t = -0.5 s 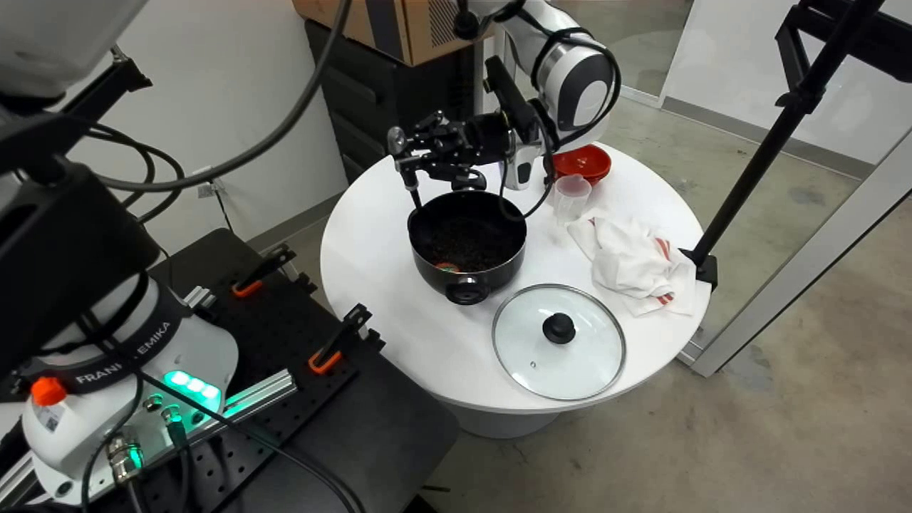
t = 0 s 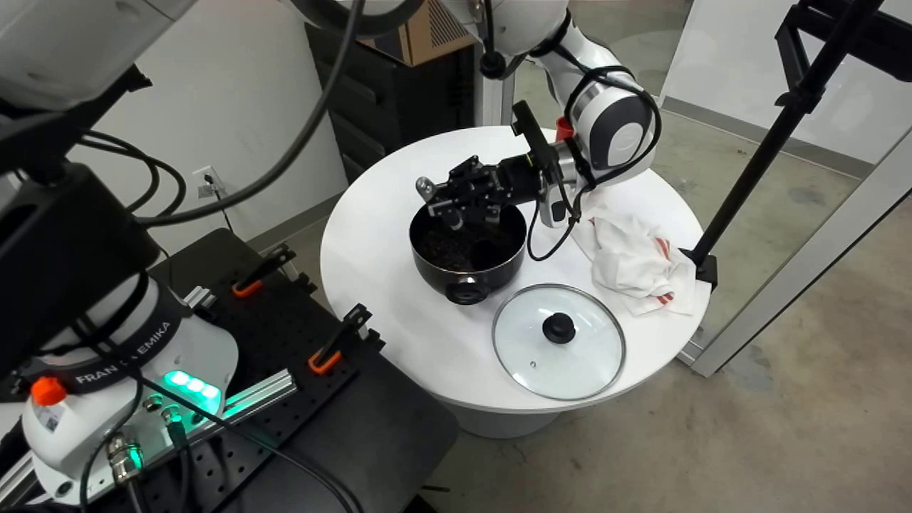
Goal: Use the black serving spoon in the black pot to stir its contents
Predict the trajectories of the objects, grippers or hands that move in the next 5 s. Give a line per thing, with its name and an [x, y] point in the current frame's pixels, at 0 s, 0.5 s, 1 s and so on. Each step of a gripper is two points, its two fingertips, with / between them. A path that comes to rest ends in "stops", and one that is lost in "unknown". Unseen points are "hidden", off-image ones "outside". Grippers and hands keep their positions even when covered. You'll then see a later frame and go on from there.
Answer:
black serving spoon: [459, 227] [440, 221] [422, 215] [405, 209] [409, 204] [428, 200] [446, 201] [443, 200] [441, 198] [420, 205] [401, 211]
gripper: [429, 214]/[425, 200] [431, 215]/[427, 202] [393, 205]/[387, 193] [363, 208]/[354, 197] [371, 200]/[362, 187] [399, 187]/[393, 174] [415, 193]/[411, 180] [439, 190]/[435, 177] [430, 184]/[425, 171] [396, 184]/[386, 170] [372, 208]/[359, 196]

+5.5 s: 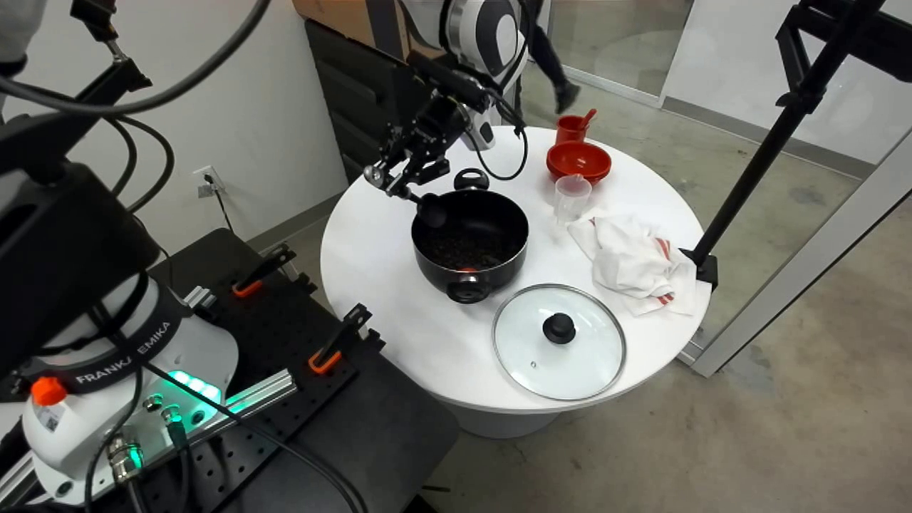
black serving spoon: [408, 198] [424, 191] [449, 191] [464, 204] [463, 224] [462, 238] [462, 243] stops
gripper: [390, 196]/[376, 187] [414, 177]/[401, 171] [444, 183]/[433, 177] [458, 196]/[447, 192] [451, 231]/[439, 228] [446, 253]/[433, 251] [445, 260]/[432, 259] [454, 264]/[423, 263] [441, 252]/[421, 250] [410, 193]/[410, 193] [419, 145]/[415, 144]

